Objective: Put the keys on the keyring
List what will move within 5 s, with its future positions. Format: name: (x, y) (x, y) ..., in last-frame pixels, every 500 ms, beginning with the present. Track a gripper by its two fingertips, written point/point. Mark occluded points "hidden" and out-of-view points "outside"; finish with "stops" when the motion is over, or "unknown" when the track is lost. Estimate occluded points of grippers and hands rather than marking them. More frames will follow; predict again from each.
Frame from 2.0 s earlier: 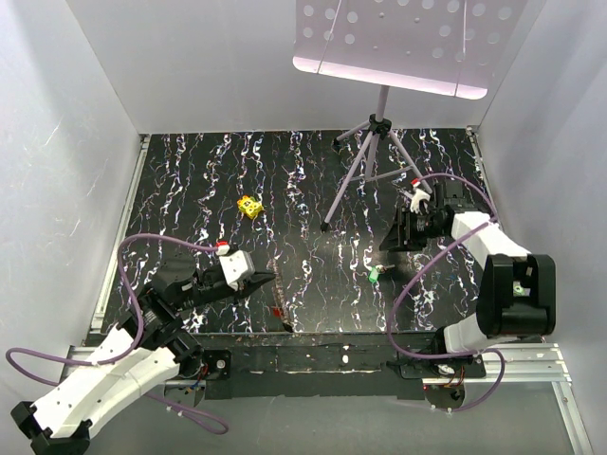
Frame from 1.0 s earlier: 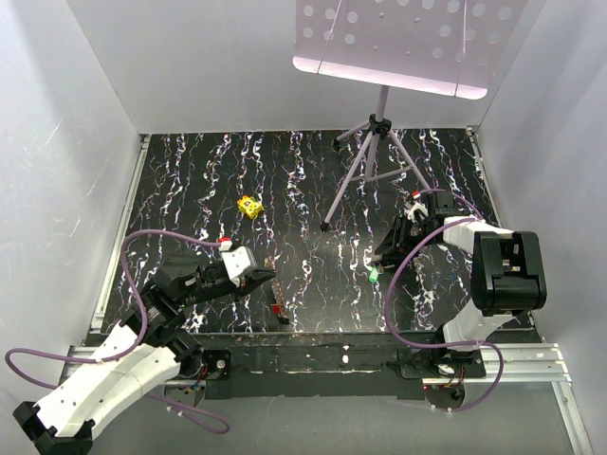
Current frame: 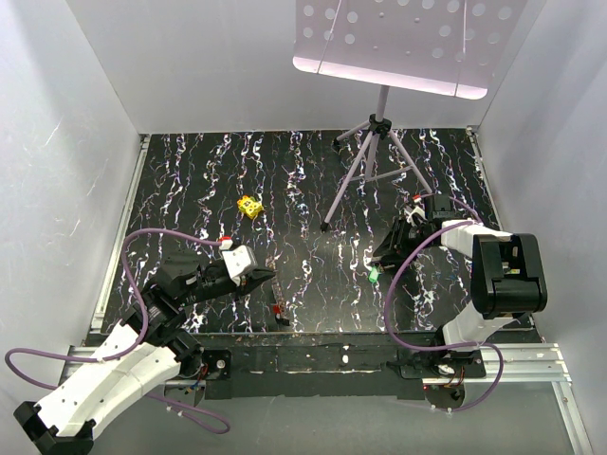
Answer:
key with green tag: (377, 273) (377, 273) (377, 273) (377, 273) (377, 273) (377, 273) (377, 274) (370, 274) (359, 275) (347, 280) (348, 281)
robot's right gripper: (375, 254)/(382, 259) (373, 257)/(379, 261) (374, 258)/(379, 262) (374, 261)/(378, 263) (375, 261)/(377, 263) (375, 262)/(376, 262) (376, 262)/(376, 262) (373, 261)/(373, 261) (358, 264)/(358, 264) (345, 270)/(345, 270) (347, 270)/(347, 270)

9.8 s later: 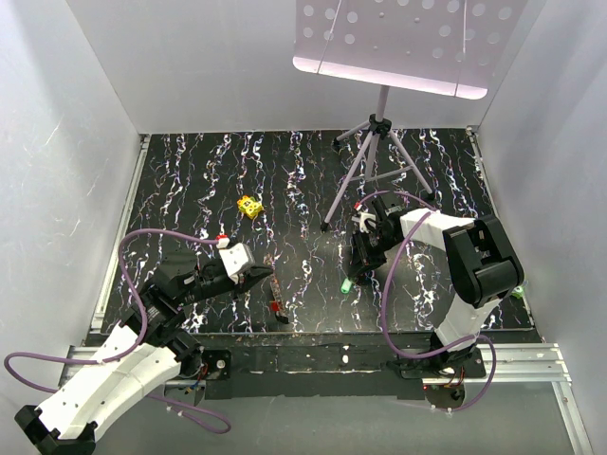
large keyring with red and black tags: (275, 285) (275, 285) (275, 284) (276, 283) (282, 281) (288, 280) (291, 287) (294, 288) (295, 287) (294, 283) (289, 281)
key with green tag: (349, 282) (349, 282) (356, 251) (359, 229) (349, 256) (338, 282) (326, 287) stops
robot's left gripper: (272, 268)/(273, 270) (272, 268)/(273, 270) (271, 268)/(273, 271) (274, 263)/(275, 265) (277, 255)/(278, 258) (285, 261)/(286, 264) (290, 266)/(290, 269) (291, 267)/(291, 270) (290, 266)/(290, 269) stops
robot's right gripper: (350, 275)/(351, 275) (351, 275)/(351, 275) (352, 258)/(352, 258) (368, 210)/(368, 210) (362, 248)/(362, 248) (340, 277)/(340, 277) (329, 287)/(329, 287) (327, 288)/(327, 288) (325, 283)/(325, 283) stops

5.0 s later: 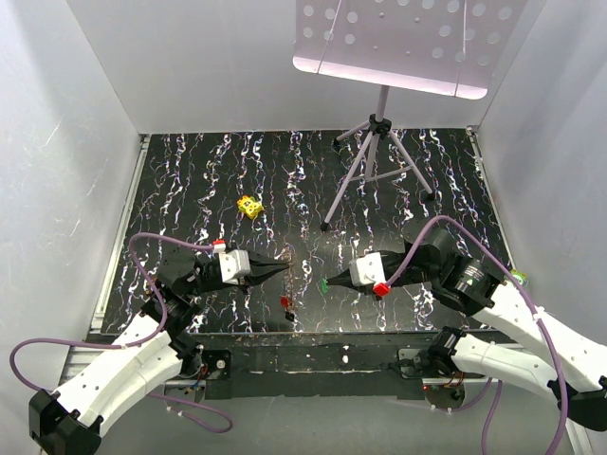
key with green tag: (324, 285) (321, 283) (307, 271) (304, 267) (300, 263) (296, 261) (294, 260) stops
robot's left gripper: (289, 262)/(290, 265) (287, 259)/(288, 262) (288, 263)/(289, 267) (286, 263)/(287, 266) (281, 254)/(282, 257) stops
robot's right gripper: (326, 282)/(326, 282) (320, 281)/(320, 281) (309, 270)/(309, 270) (303, 263)/(303, 263) (299, 260)/(299, 260) (296, 257)/(296, 257) (294, 257)/(294, 257) stops

